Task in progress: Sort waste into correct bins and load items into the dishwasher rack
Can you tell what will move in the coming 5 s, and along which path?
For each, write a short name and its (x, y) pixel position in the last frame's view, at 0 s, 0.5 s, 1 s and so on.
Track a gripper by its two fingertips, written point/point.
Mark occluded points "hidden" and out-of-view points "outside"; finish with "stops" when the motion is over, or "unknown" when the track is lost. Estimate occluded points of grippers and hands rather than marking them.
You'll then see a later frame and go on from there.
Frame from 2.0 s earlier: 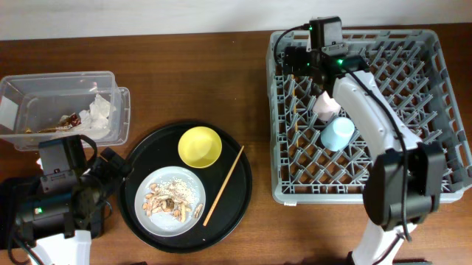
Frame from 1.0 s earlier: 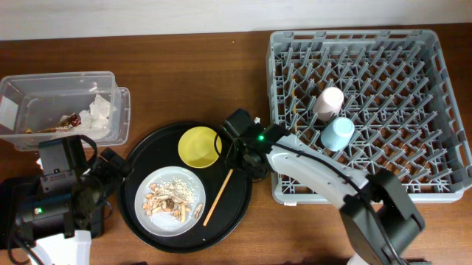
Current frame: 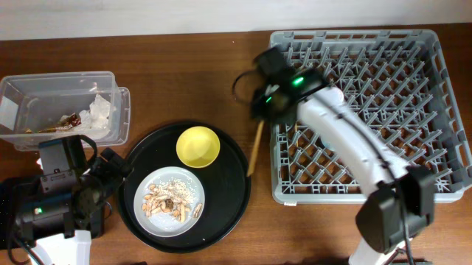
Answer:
wooden chopstick: (257, 137) (286, 118) (315, 99) (314, 96) (314, 92) (306, 92) (306, 91) (308, 94) (306, 100) (296, 104) (295, 107)
robot's right gripper: (266, 110)/(266, 110) (316, 76)/(322, 76) (300, 75)/(326, 76) (315, 78)/(316, 78) (319, 58)/(320, 58) (284, 66)/(315, 69) (295, 69)/(313, 70) (314, 53)/(315, 53) (310, 66)/(311, 66) (291, 76)/(318, 77) (177, 119)/(209, 109)

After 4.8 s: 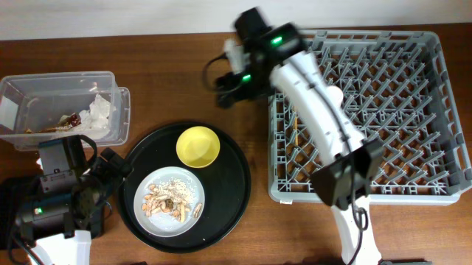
yellow bowl: (198, 146) (198, 146) (198, 146) (234, 113) (302, 58) (312, 46) (325, 53) (333, 58) (339, 62) (347, 67) (349, 68)
robot's right gripper: (220, 104)/(248, 96) (170, 138)/(195, 132) (175, 155)/(186, 152) (214, 114)/(214, 114) (323, 22)/(323, 22) (313, 39)/(313, 39) (385, 37)/(397, 55) (310, 43)/(310, 43) (370, 48)/(371, 49) (346, 58)/(347, 58) (355, 60)/(355, 60)

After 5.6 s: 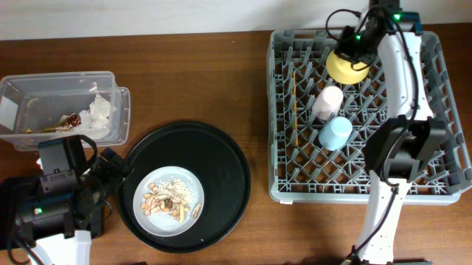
light grey plate: (169, 201) (169, 201) (169, 201) (169, 201) (169, 201) (169, 201) (169, 201) (169, 201) (169, 201) (165, 199) (138, 189)
rice and peanut shell scraps: (170, 201) (170, 201) (170, 201) (170, 201) (170, 201) (170, 201) (170, 201) (170, 201) (170, 201) (167, 199) (140, 189)
robot's left gripper: (93, 195)/(121, 162) (93, 195)/(121, 162) (93, 195)/(121, 162) (93, 195)/(121, 162) (93, 195)/(121, 162) (93, 195)/(121, 162) (173, 193)/(204, 179) (195, 187)/(214, 183) (194, 187)/(206, 184) (199, 196)/(199, 196) (169, 169)/(169, 169)
robot's right gripper: (335, 54)/(335, 55) (346, 59)/(346, 59) (353, 49)/(354, 50) (206, 134)/(237, 116) (148, 175)/(178, 143) (331, 70)/(369, 82) (361, 68)/(398, 85) stops

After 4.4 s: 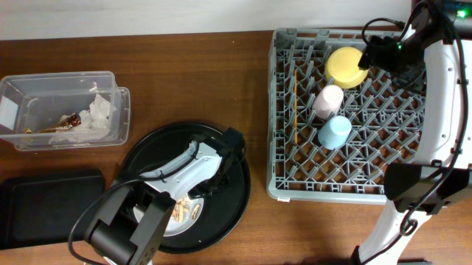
light grey plate: (169, 201) (150, 190) (93, 186) (68, 180) (53, 180) (46, 180) (90, 165) (169, 165) (195, 185) stops
rice and peanut shell scraps: (170, 201) (151, 191) (95, 185) (69, 191) (58, 206) (54, 216) stops
robot's left gripper: (202, 193)/(202, 193) (183, 182)/(183, 182) (119, 149)/(119, 149) (74, 149)/(74, 149) (23, 160)/(23, 160) (20, 157)/(20, 157) (41, 145)/(41, 145) (213, 148)/(213, 148) (206, 176)/(236, 175) (62, 166)/(94, 131) (62, 167)/(93, 131)
robot's right gripper: (361, 68)/(398, 85) (361, 68)/(398, 85) (361, 68)/(398, 85) (361, 68)/(398, 85) (361, 68)/(398, 85) (361, 68)/(398, 85) (361, 68)/(398, 85) (361, 68)/(398, 85) (361, 68)/(398, 85) (361, 66)/(398, 84) (242, 136)/(273, 135)

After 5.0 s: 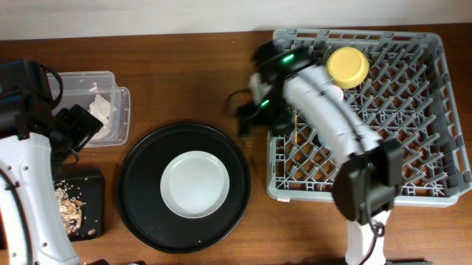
light grey plate: (195, 185) (195, 185) (196, 179) (304, 63) (299, 57) hidden (291, 54) stops
robot's right gripper: (242, 136)/(273, 135) (206, 171)/(230, 161) (229, 166)/(229, 166) (365, 61)/(365, 62) (329, 56)/(329, 56) (322, 55)/(322, 55) (293, 68)/(331, 72) (275, 145)/(321, 133) (294, 174)/(340, 160) (373, 163)/(426, 172) (374, 185)/(424, 186)

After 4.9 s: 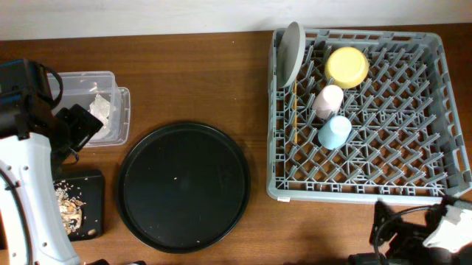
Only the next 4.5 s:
robot's left gripper: (62, 166)/(93, 131) (62, 167)/(93, 131) (62, 166)/(93, 131) (62, 166)/(93, 131) (63, 172)/(95, 137) (111, 171)/(140, 149) (129, 174)/(164, 167) (123, 175)/(161, 171) (115, 170)/(155, 167) (115, 170)/(156, 167)
robot's right gripper: (378, 201)/(425, 211) (334, 157)/(370, 151) (331, 161)/(369, 158) (334, 161)/(373, 158) stops

